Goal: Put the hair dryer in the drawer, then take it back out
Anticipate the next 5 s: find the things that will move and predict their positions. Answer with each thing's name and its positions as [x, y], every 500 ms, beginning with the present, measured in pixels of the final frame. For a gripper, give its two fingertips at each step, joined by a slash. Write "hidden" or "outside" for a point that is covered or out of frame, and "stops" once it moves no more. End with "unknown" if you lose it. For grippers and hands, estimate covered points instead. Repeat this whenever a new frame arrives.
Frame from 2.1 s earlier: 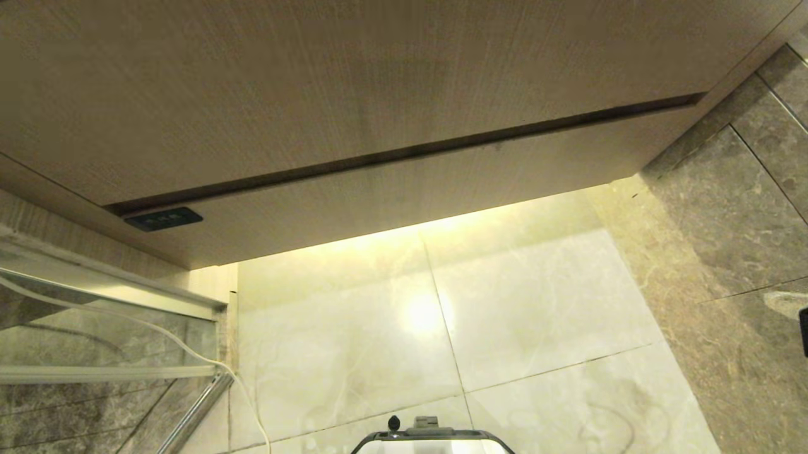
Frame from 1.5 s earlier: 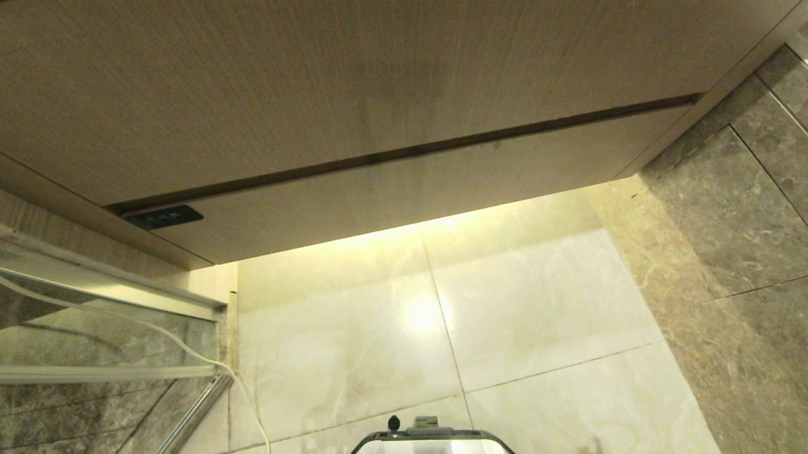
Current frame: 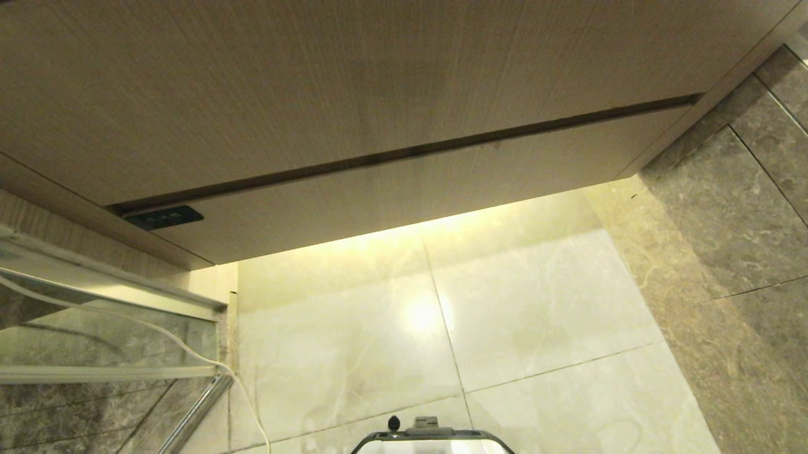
robot's right gripper: outside outside outside outside [629, 175]/[649, 161] [567, 219]/[573, 175] [522, 167]/[545, 140] [499, 201]/[517, 162] [502, 216]/[513, 166] [502, 223]/[508, 165] [499, 208]/[507, 150]

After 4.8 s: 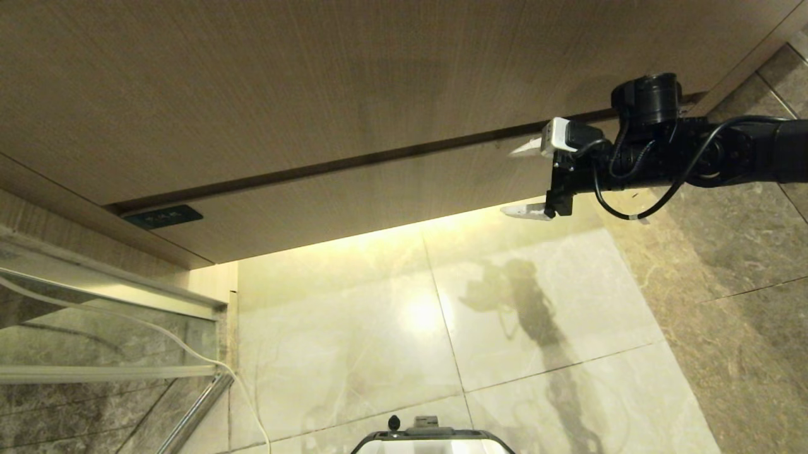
wooden drawer: [407, 187] [407, 187] [407, 187] [407, 187] [407, 187] [407, 187] [407, 187] [407, 187] [409, 202] [413, 229] [423, 260]
robot's right gripper: [499, 213]/[506, 154] [500, 198]/[509, 140] [499, 193]/[510, 135] [494, 195]/[505, 139] [492, 202]/[503, 149] [501, 192]/[514, 136] [497, 182]/[513, 126] [493, 191]/[509, 140] [499, 203]/[523, 166] [513, 221]/[538, 186] [603, 312]/[625, 273]

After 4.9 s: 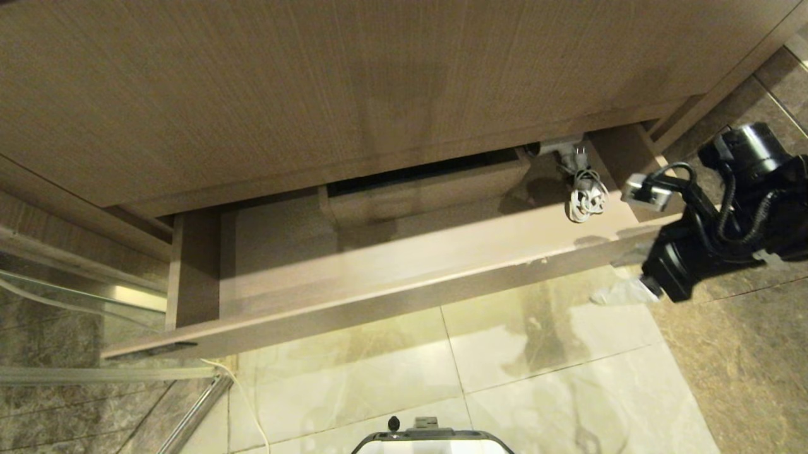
wooden drawer: [422, 256] [431, 288] [436, 297] stops
white hair dryer: [571, 165] [596, 211] [603, 224] [605, 227] [605, 227] [605, 227] [605, 227] [605, 227] [620, 217] [672, 212] [751, 207]
robot's right gripper: [587, 299]/[609, 261] [669, 310]/[711, 274] [712, 267]/[754, 251] [719, 233]/[721, 233] [648, 208]/[649, 208] [613, 228]/[635, 220] [597, 244]/[629, 233] [590, 243]/[618, 233] [609, 224]/[625, 218] [656, 211]/[676, 204] [750, 215]/[779, 203]

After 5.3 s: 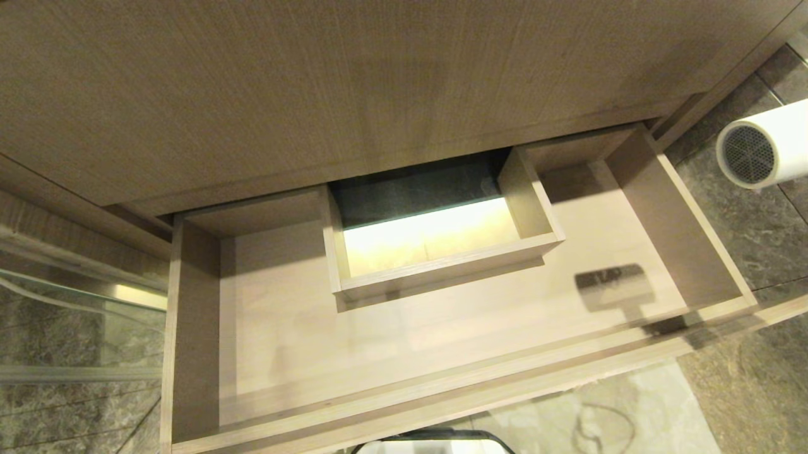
wooden drawer: [437, 299] [438, 305] [438, 310] [438, 316] [440, 325] [442, 342] [445, 361] [449, 380] stops
white hair dryer: [807, 202] hidden hidden hidden hidden hidden hidden hidden [785, 28] [764, 46] [734, 70]
robot's right gripper: outside outside outside outside outside outside outside outside outside [749, 70]/[768, 49] [687, 119]/[707, 96]

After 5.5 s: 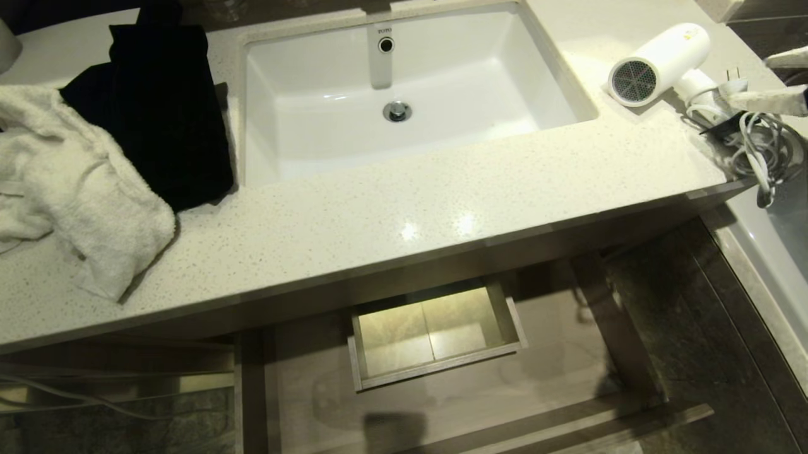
wooden drawer: [449, 383] [449, 383] [446, 363] [442, 341] [439, 318] [438, 313] [439, 308] [441, 300] [440, 291] [426, 288] [364, 298]
white hair dryer: [702, 96] [702, 96] [685, 72] [673, 44] [661, 16] [692, 1] hidden hidden hidden hidden hidden
robot's right gripper: [732, 102]/[770, 62] outside outside outside outside outside outside outside outside outside outside

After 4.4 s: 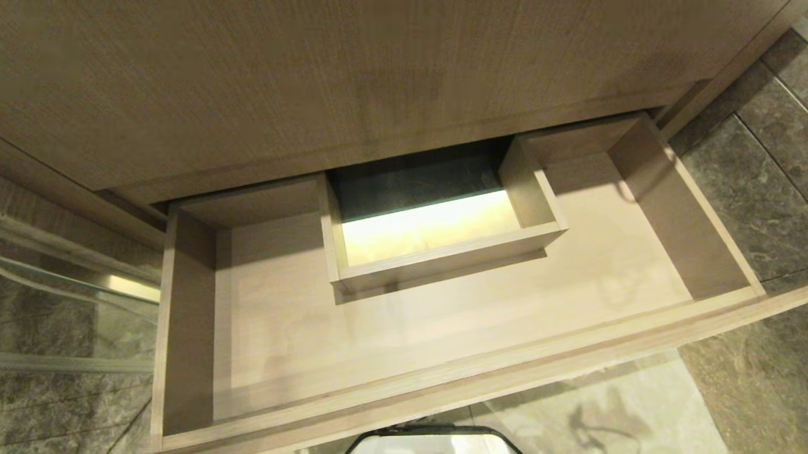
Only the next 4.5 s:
wooden drawer: [438, 286] [376, 296] [336, 301] [382, 293] [458, 289] [462, 290] [461, 283] [449, 252] [437, 221] [429, 189]
robot's right gripper: outside outside outside outside outside outside outside [784, 348]/[785, 347] [760, 213]/[761, 212] [766, 173]/[768, 173]

